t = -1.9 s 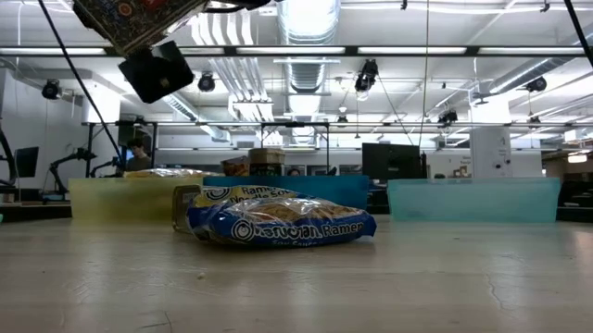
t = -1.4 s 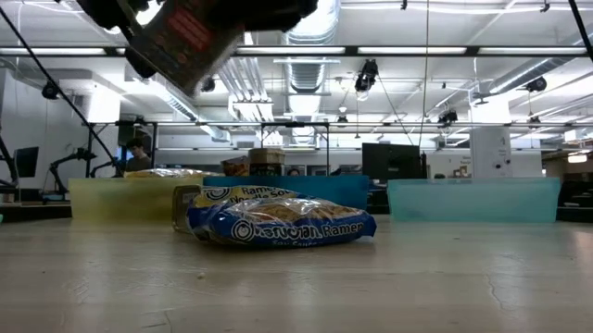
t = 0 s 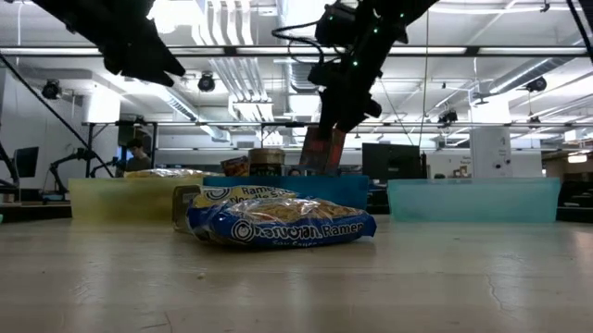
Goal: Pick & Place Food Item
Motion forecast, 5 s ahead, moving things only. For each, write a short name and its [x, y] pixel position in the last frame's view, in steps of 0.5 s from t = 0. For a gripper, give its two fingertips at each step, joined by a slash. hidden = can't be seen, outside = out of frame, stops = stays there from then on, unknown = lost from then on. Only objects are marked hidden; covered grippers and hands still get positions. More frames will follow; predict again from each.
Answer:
rectangular tin with red label: [322, 152] [316, 163] [309, 174] [305, 182] [305, 185] stops
robot's left gripper: [174, 84]/[185, 74] [168, 86]/[178, 76] [170, 83]/[179, 74] [170, 84]/[179, 76] [169, 87]/[178, 80] [173, 84]/[183, 71] [185, 77]/[179, 52] stops
robot's right gripper: [321, 135]/[333, 140] [315, 154]/[327, 158] [297, 165]/[307, 167] [298, 172]/[307, 174] [297, 171]/[307, 173] [307, 143]/[315, 148] [328, 129]/[326, 131] [315, 153]/[309, 154] [300, 185]/[294, 185] [296, 191]/[293, 192] [299, 206]/[296, 205]

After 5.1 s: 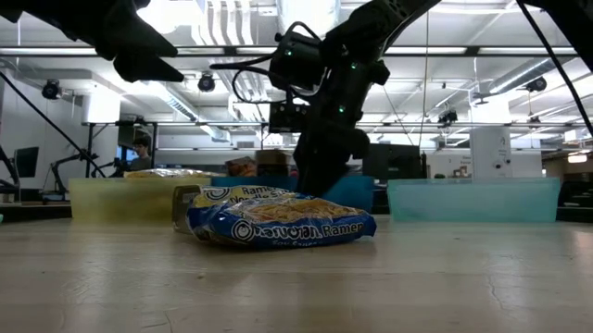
orange patterned tin: [243, 173] [245, 173] [245, 173] [246, 173] [246, 173] [246, 173] [246, 173] [246, 173] [246, 173] [239, 167] [233, 163]
robot's right gripper: [301, 209]/[297, 207] [302, 216]/[299, 212] [306, 222]/[303, 219] [307, 223]/[307, 222] [311, 224]/[310, 223] [312, 225]/[310, 223] [319, 232]/[316, 229] [314, 232]/[312, 230] [299, 228]/[299, 225] [288, 237]/[289, 235] [293, 230]/[293, 229]

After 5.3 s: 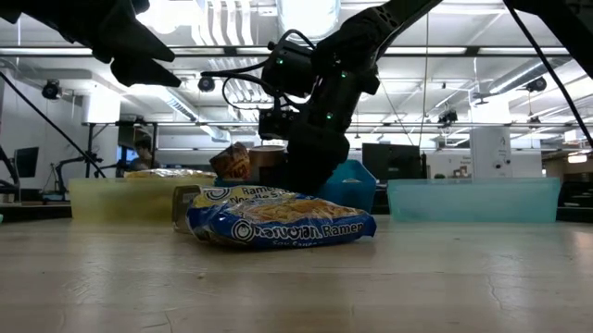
orange patterned tin: [233, 165] [240, 172] [240, 172] [240, 172] [245, 173] stops
robot's right gripper: [293, 230]/[293, 228] [304, 232]/[303, 228] [308, 226]/[306, 220] [321, 229]/[319, 228] [315, 204]/[313, 200] [326, 202]/[316, 192] [324, 194]/[323, 193] [322, 193]/[322, 192] [332, 204]/[325, 197] [337, 217]/[327, 209] [340, 227]/[330, 219]

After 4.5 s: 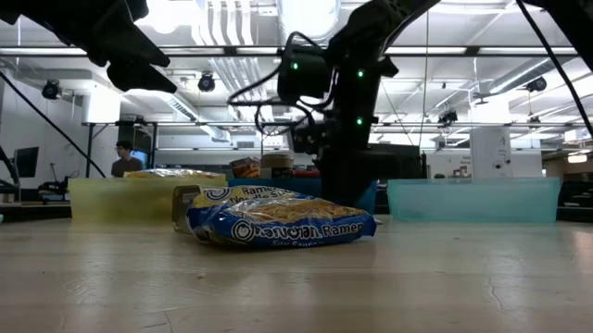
metal spoon with wooden handle: [314, 220] [314, 220] [318, 218] [322, 190] [336, 144] [372, 131] [419, 150] [452, 172] [461, 193] [462, 201] [459, 203]
robot's right gripper: [337, 217]/[327, 209] [340, 227]/[330, 219] [341, 228]/[340, 227] [344, 209]/[343, 209] [336, 140]/[336, 140] [394, 138]/[394, 138] [441, 147]/[441, 147] [465, 176]/[465, 176] [471, 198]/[471, 198] [472, 204]/[472, 204] [469, 205]/[469, 205]

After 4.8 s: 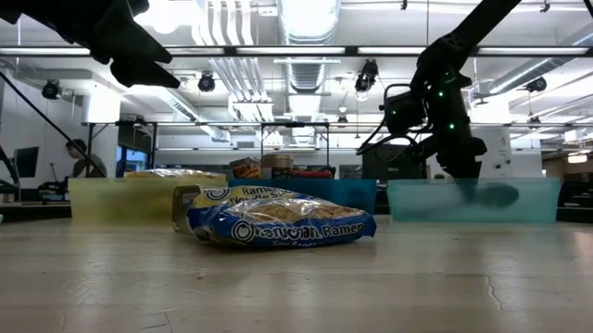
metal spoon with wooden handle: [461, 203] [458, 203] [455, 208] [454, 214] stops
robot's left gripper: [180, 85]/[172, 61] [180, 85]/[172, 61] [180, 85]/[172, 61] [180, 85]/[172, 61] [180, 85]/[172, 61] [180, 85]/[172, 61] [200, 72]/[192, 31] [192, 121]/[172, 65] [196, 153]/[154, 126] [225, 156]/[159, 192] [238, 174]/[189, 226]
robot's right gripper: [470, 205]/[470, 205] [468, 205]/[468, 205] [464, 206]/[464, 206] [462, 207]/[463, 206] [463, 206]/[465, 204] [454, 170]/[459, 168] [448, 157]/[453, 155] [404, 151]/[409, 151] [387, 142]/[390, 145] [389, 155]/[392, 157] [389, 157]/[392, 159]

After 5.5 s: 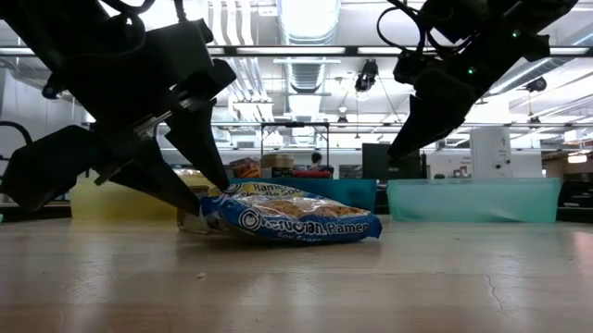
blue ramen packet: [289, 215] [298, 215] [303, 190] [269, 213] [260, 220] [260, 220] [271, 218] [273, 214] [277, 199] [280, 184] [264, 75]
robot's left gripper: [227, 185]/[204, 209] [215, 200]/[214, 201] [234, 155]/[234, 155] [249, 49]/[249, 49] [214, 116]/[203, 121] [231, 180]/[172, 229] [253, 183]/[207, 250] [240, 209]/[216, 241] [230, 223]/[228, 225] [242, 151]/[242, 152] [241, 32]/[241, 32]
robot's right gripper: [388, 156]/[392, 159] [388, 156]/[392, 159] [388, 156]/[392, 159] [389, 156]/[392, 159] [391, 154]/[394, 158] [391, 154]/[394, 158] [391, 154]/[394, 158] [391, 154]/[394, 158] [391, 153]/[394, 159] [397, 162]/[400, 166] [402, 166]/[405, 172]

